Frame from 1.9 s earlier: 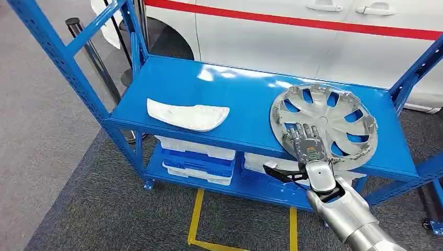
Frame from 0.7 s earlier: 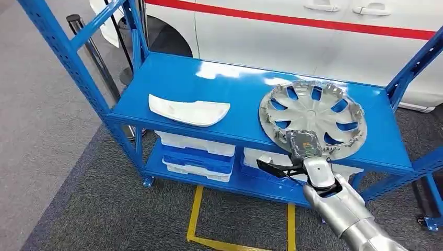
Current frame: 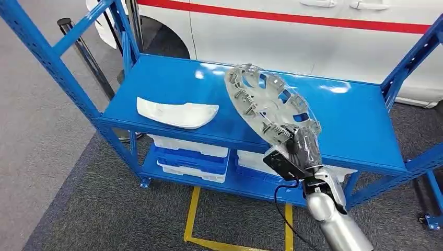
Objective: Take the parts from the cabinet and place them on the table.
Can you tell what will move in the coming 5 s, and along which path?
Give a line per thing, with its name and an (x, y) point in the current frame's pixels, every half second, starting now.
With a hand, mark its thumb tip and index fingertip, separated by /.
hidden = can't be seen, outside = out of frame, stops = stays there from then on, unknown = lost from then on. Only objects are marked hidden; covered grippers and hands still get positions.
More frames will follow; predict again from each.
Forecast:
silver hubcap: (271, 106) (270, 95) (268, 85) (261, 80) (264, 69) (267, 60) (268, 55) (265, 62) (261, 67) stops
right robot hand: (281, 132)/(287, 125) (282, 126)/(293, 118) (283, 119)/(300, 111) (286, 109)/(304, 103) (295, 99)/(312, 94) (302, 90)/(319, 86) (304, 84)/(321, 81) (298, 88)/(316, 84) (294, 92)/(312, 86) stops

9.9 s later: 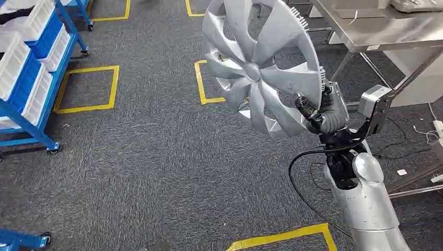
silver hubcap: (262, 66) (261, 68) (265, 76) (266, 88) (263, 97) (264, 98) (257, 98) (252, 96) (252, 95) (254, 93) (250, 90)
right robot hand: (299, 98)/(318, 86) (300, 105)/(319, 91) (304, 122)/(326, 105) (306, 137)/(329, 119) (304, 146)/(328, 128) (305, 146)/(327, 128) (298, 146)/(320, 125) (293, 142)/(316, 122) (292, 141)/(314, 121) stops

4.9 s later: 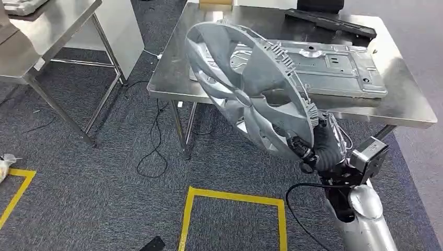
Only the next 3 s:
silver hubcap: (250, 90) (250, 90) (250, 91) (250, 90) (248, 86) (257, 74) (272, 60)
right robot hand: (290, 140)/(313, 120) (291, 140)/(313, 119) (292, 140)/(314, 119) (293, 139)/(314, 118) (290, 135)/(313, 115) (289, 118)/(311, 97) (288, 96)/(309, 75)

